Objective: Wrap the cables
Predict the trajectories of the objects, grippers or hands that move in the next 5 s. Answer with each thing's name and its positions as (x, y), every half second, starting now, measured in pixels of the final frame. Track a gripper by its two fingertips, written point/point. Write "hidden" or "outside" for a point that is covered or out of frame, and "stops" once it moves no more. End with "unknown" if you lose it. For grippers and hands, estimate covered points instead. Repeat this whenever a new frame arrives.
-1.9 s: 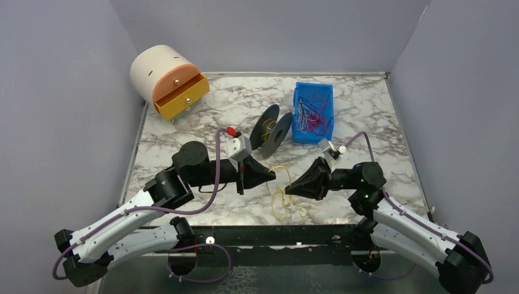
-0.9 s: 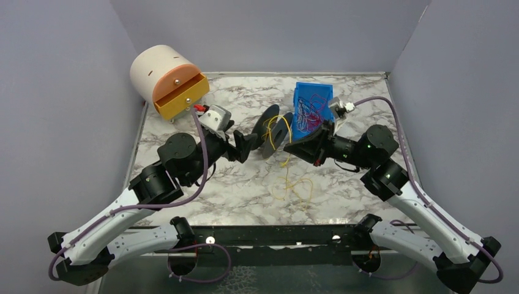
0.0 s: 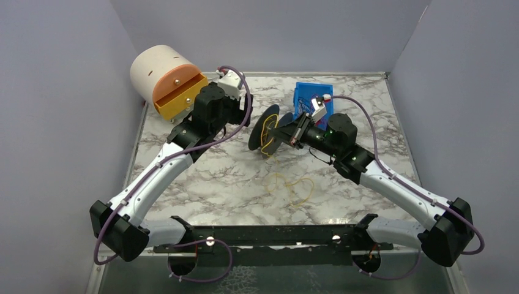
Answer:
black spool: (270, 131) (270, 131) (269, 131) (269, 131) (268, 131) (267, 131) (266, 134) (265, 138) (264, 141) (260, 145) (256, 139)
robot's left gripper: (231, 100)/(252, 108) (243, 107)/(261, 117) (252, 115)/(266, 124) (255, 121)/(265, 128) (257, 123)/(264, 127) (259, 125)/(262, 127) (260, 125)/(260, 125) (257, 129)/(257, 129) (252, 136)/(252, 136) (249, 139)/(249, 139) (240, 135)/(240, 135)
robot's right gripper: (270, 132)/(270, 132) (269, 124)/(269, 124) (266, 121)/(266, 121) (264, 120)/(264, 120) (264, 121)/(264, 121) (263, 121)/(263, 121) (264, 124)/(264, 124) (277, 118)/(277, 118) (297, 120)/(297, 120) (299, 125)/(300, 125) (300, 136)/(305, 136)

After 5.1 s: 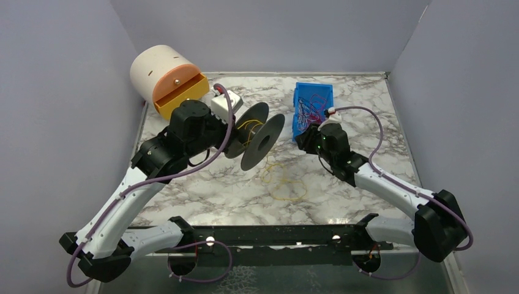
black spool: (255, 136) (255, 126) (257, 122) (258, 121) (258, 118) (255, 115) (249, 118) (243, 121) (244, 133) (248, 147) (251, 157)
yellow cable: (274, 161) (272, 155) (272, 154) (272, 153) (271, 152) (267, 152) (267, 159) (266, 166) (260, 163) (262, 158) (263, 154)
robot's left gripper: (240, 132)/(240, 132) (237, 121)/(237, 121) (239, 119)/(239, 119) (240, 119)/(240, 119) (241, 119)/(241, 119) (237, 112)/(237, 112) (232, 114)/(232, 114) (231, 122)/(231, 122) (233, 131)/(233, 131) (239, 142)/(239, 142) (237, 153)/(237, 153)
robot's right gripper: (296, 137)/(302, 138) (283, 150)/(291, 147) (273, 161)/(280, 157) (268, 165)/(272, 164) (268, 168)/(268, 168) (269, 184)/(269, 184) (270, 189)/(270, 189) (266, 181)/(266, 181) (259, 159)/(259, 159) (265, 140)/(265, 140) (271, 130)/(271, 130)

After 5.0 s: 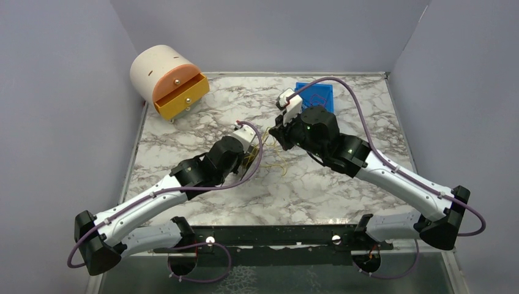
black spool: (251, 158) (252, 167) (254, 163) (254, 162) (254, 155) (250, 129) (247, 120) (246, 116) (246, 124) (247, 139) (249, 146)
yellow cable: (263, 154) (264, 160) (264, 160) (260, 158) (261, 155) (255, 143) (250, 137) (246, 141) (247, 159) (256, 164) (263, 160)
robot's left gripper: (237, 152)/(237, 152) (241, 163)/(241, 163) (242, 160)/(242, 160) (237, 157)/(237, 157) (234, 152)/(234, 152) (228, 130)/(228, 130) (228, 120)/(228, 120) (231, 118)/(231, 118) (232, 123)/(232, 123) (233, 133)/(233, 133) (239, 141)/(239, 141)
robot's right gripper: (271, 130)/(271, 130) (281, 137)/(281, 137) (283, 143)/(283, 143) (285, 144)/(288, 143) (286, 149)/(286, 149) (276, 163)/(276, 163) (261, 182)/(261, 182) (244, 192)/(244, 192) (239, 189)/(239, 189) (257, 172)/(257, 172) (269, 149)/(269, 149)

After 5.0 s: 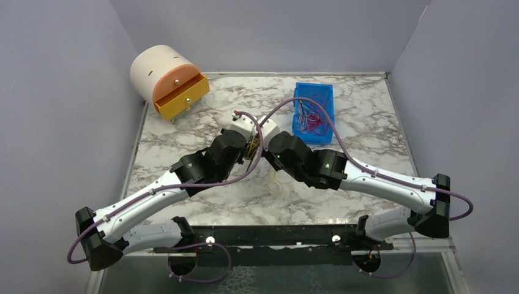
black spool: (249, 146) (250, 148) (251, 155) (251, 165) (256, 163) (260, 159) (264, 156) (265, 149) (261, 136) (256, 120) (249, 117)
yellow cable: (263, 160) (259, 151) (256, 151) (260, 156) (260, 156) (261, 153) (263, 152) (263, 145) (259, 133) (258, 125) (254, 132)
robot's left gripper: (239, 141)/(239, 141) (244, 141)/(244, 141) (239, 148)/(239, 148) (241, 157)/(241, 157) (244, 158)/(244, 158) (243, 155)/(243, 155) (245, 150)/(245, 150) (242, 146)/(242, 146) (236, 136)/(236, 136) (234, 122)/(234, 122) (235, 118)/(235, 118)
robot's right gripper: (269, 148)/(269, 148) (273, 131)/(273, 130) (282, 118)/(284, 116) (291, 110)/(291, 110) (292, 130)/(292, 130) (281, 148)/(281, 148) (281, 150)/(282, 150) (278, 152)/(279, 151) (277, 160)/(277, 159) (277, 171)/(277, 171) (264, 188)/(264, 188)

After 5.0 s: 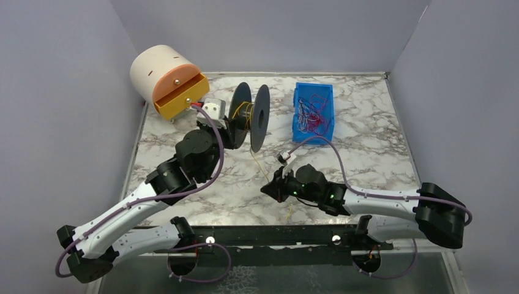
black spool: (249, 117) (245, 123) (247, 139) (249, 152) (250, 161) (251, 169) (251, 174) (251, 176) (254, 169) (257, 162) (263, 155)
yellow cable: (255, 132) (252, 139) (257, 149) (259, 157) (260, 162) (261, 168) (258, 171) (254, 173) (255, 166) (256, 159) (260, 151)
robot's left gripper: (235, 119)/(235, 119) (234, 125)/(234, 125) (236, 135)/(236, 135) (241, 149)/(241, 149) (245, 160)/(245, 160) (242, 165)/(242, 165) (240, 169)/(240, 169) (239, 167)/(239, 167) (237, 164)/(237, 164) (242, 153)/(242, 153) (245, 144)/(245, 144)
robot's right gripper: (262, 188)/(262, 188) (249, 181)/(249, 181) (255, 157)/(255, 157) (268, 139)/(268, 139) (284, 139)/(284, 139) (284, 151)/(284, 151) (279, 164)/(279, 164) (282, 169)/(283, 168) (282, 171)/(282, 171) (270, 178)/(270, 178) (272, 174)/(273, 172)

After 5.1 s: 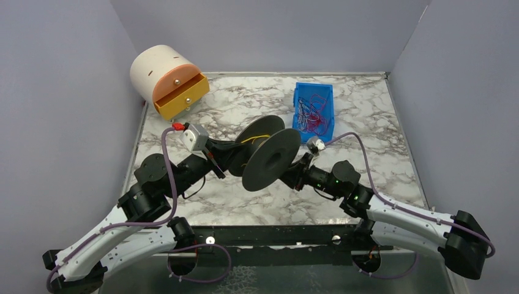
black spool: (264, 153) (264, 149) (259, 147) (256, 146) (253, 149) (249, 176) (248, 200) (253, 218) (257, 236) (261, 231) (265, 225)
yellow cable: (261, 149) (261, 146) (257, 142) (253, 141) (249, 144) (247, 173) (248, 199) (252, 219) (257, 239) (262, 234) (267, 228)
robot's left gripper: (245, 144)/(245, 144) (241, 140)/(241, 140) (236, 138)/(236, 138) (233, 137)/(233, 137) (231, 138)/(231, 138) (233, 158)/(233, 158) (234, 195)/(234, 195) (236, 216)/(236, 216) (240, 216)/(240, 216) (248, 204)/(248, 204) (247, 204)/(247, 204)
robot's right gripper: (274, 172)/(275, 171) (279, 175)/(285, 168) (290, 170)/(297, 161) (295, 160)/(305, 151) (296, 156)/(308, 148) (288, 166)/(298, 156) (285, 184)/(291, 174) (290, 209)/(292, 199) (295, 222)/(291, 210) (291, 224)/(285, 209) (292, 222)/(286, 208)

